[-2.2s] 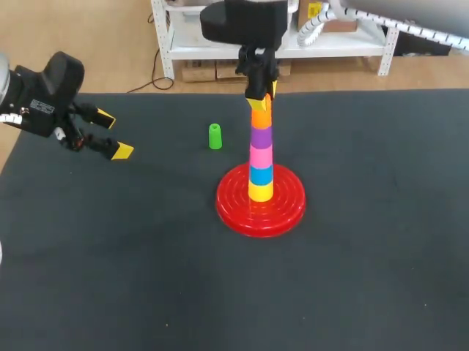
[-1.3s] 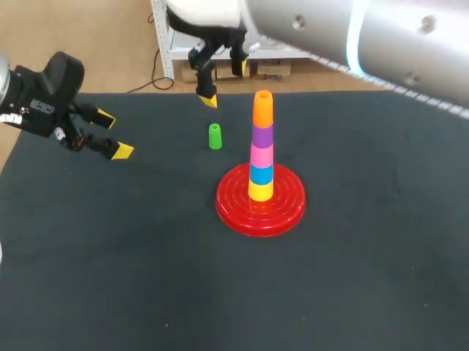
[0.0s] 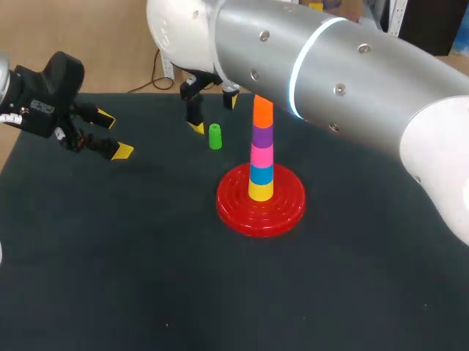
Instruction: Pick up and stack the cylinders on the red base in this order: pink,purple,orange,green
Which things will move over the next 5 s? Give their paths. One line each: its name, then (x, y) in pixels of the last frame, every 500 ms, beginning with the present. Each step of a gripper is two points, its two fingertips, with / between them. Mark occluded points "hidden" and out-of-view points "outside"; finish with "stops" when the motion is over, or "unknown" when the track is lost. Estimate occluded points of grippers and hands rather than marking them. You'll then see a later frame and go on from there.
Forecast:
robot's right gripper: (202, 130)/(229, 107) (197, 126)/(226, 104) (196, 128)/(228, 109) (196, 135)/(228, 116) (194, 130)/(228, 115) (194, 131)/(228, 116) (194, 131)/(229, 116) (201, 129)/(225, 120) (206, 131)/(226, 123) (207, 131)/(224, 124) (209, 131)/(223, 126)

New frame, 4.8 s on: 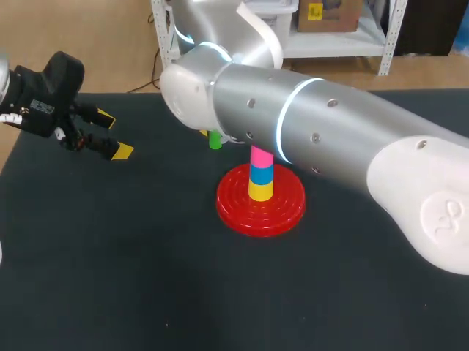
green cylinder: (215, 137) (215, 137) (211, 114) (212, 77) (235, 56) (249, 52) (254, 62) (255, 74) (257, 79) (260, 78) (263, 80)
robot's right gripper: (207, 132)/(224, 125) (210, 131)/(220, 127) (203, 112)/(213, 108) (204, 70)/(214, 65) (231, 47)/(241, 41) (241, 47)/(251, 40) (242, 52)/(253, 45) (243, 65)/(253, 57) (249, 72)/(259, 64) (251, 73)/(261, 65) (256, 74)/(266, 66)

